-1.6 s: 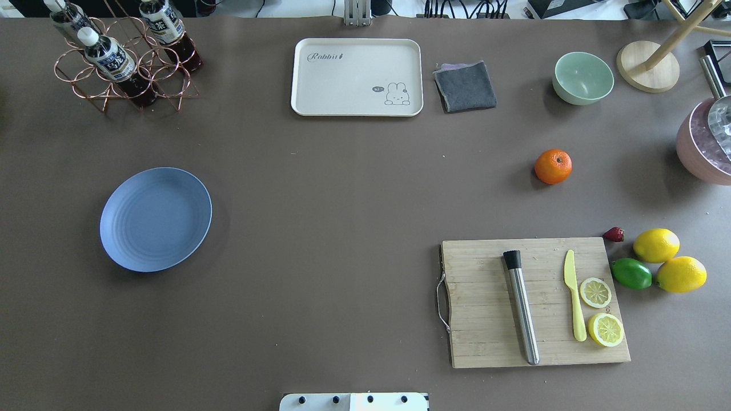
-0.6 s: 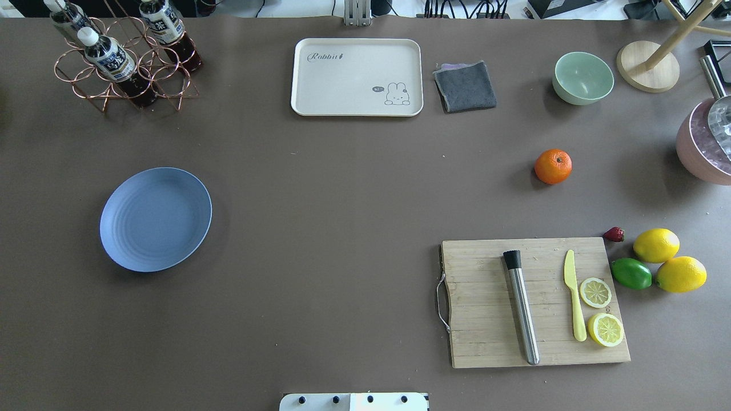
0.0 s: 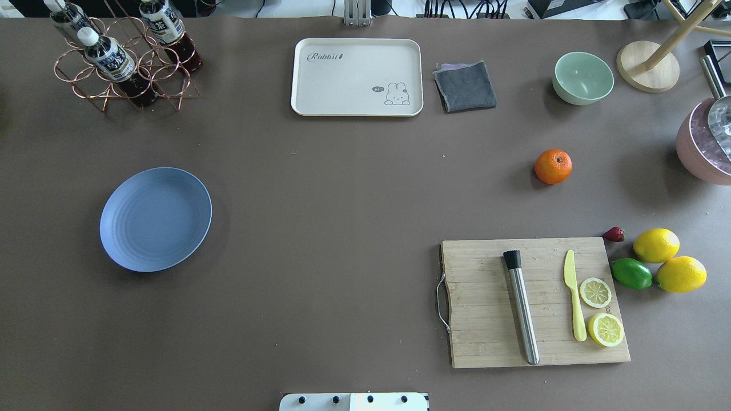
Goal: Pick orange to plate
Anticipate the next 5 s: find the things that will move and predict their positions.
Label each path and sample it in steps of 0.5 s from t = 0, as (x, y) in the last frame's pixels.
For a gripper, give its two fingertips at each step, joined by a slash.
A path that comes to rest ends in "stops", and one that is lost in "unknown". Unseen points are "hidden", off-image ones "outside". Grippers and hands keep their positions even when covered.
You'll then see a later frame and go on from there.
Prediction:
blue plate: (157, 219) (157, 219) (157, 219) (157, 219) (157, 219) (157, 219) (157, 219) (157, 220) (162, 225) (212, 214) (299, 194)
robot's left gripper: outside outside outside outside outside (46, 198)/(79, 199) (84, 210)/(115, 213) (100, 215)/(126, 218) (117, 218)/(119, 218) (151, 201)/(152, 201) (250, 199)/(251, 198)
robot's right gripper: outside outside outside outside (694, 151)/outside (666, 154)/(708, 151) (665, 154)/(707, 151) (664, 154)/(706, 151) (663, 153)/(705, 150) stops

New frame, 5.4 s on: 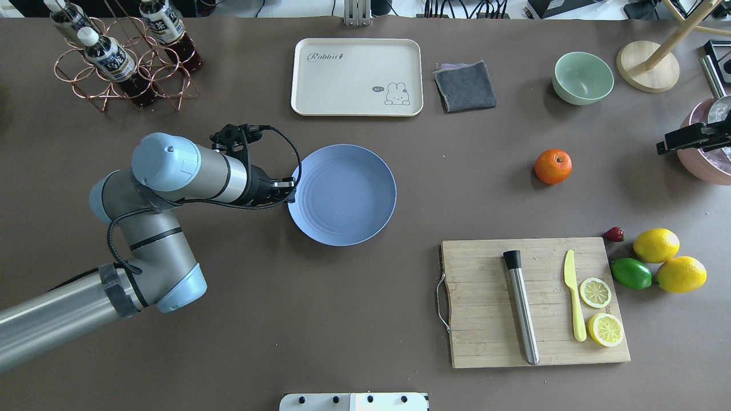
orange: (553, 167) (553, 167) (553, 167) (553, 167) (553, 167) (553, 167) (553, 167) (553, 167) (551, 166) (525, 161) (460, 174)
robot's left gripper: (290, 200)/(291, 199) (303, 199)/(304, 198) (275, 183)/(300, 177) (160, 146)/(195, 140) outside/(26, 123) outside outside stops
robot's right gripper: (660, 149)/(702, 146) (659, 149)/(702, 147) (655, 149)/(697, 146) (611, 145)/(653, 143) (579, 147)/(620, 145) (552, 145)/(594, 143) (535, 155)/(576, 153) (534, 162)/(573, 159) (531, 168)/(568, 166) (508, 163)/(539, 162) (425, 162)/(457, 165)

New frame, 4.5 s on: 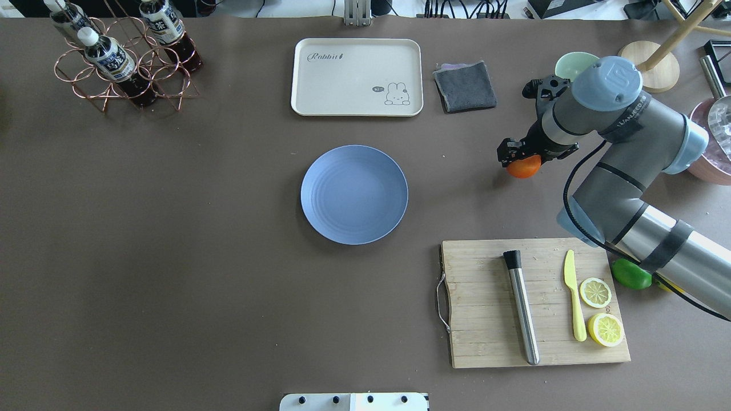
orange: (523, 161) (455, 175) (387, 188) (359, 204) stops
robot's right gripper: (503, 162)/(533, 161) (418, 162)/(451, 166) (359, 183)/(391, 189) (343, 202)/(375, 208) (334, 200)/(371, 206) (340, 168)/(382, 174) (411, 124)/(454, 125) (545, 112)/(588, 103) (712, 121)/outside outside outside

